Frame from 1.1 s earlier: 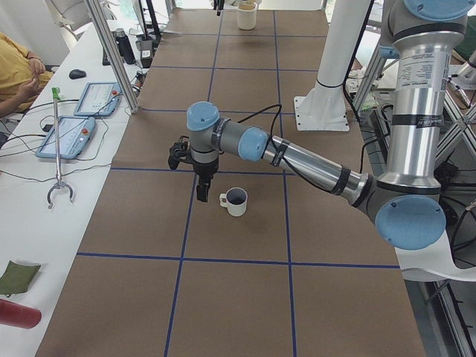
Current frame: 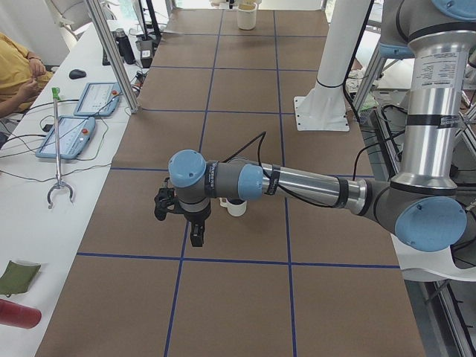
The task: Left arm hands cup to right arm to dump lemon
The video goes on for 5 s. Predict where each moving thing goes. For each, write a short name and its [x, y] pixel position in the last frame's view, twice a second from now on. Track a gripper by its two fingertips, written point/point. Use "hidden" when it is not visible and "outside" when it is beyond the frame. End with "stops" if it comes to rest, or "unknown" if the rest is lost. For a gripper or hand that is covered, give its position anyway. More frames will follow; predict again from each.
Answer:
robot's left gripper: [200, 242]/[203, 216] [197, 244]/[203, 219] [200, 246]/[205, 220] [201, 247]/[207, 222] [202, 238]/[208, 212] [203, 235]/[208, 209] [205, 235]/[210, 210] [214, 237]/[220, 211] [216, 242]/[221, 217] [212, 239]/[219, 215] [212, 237]/[219, 213]

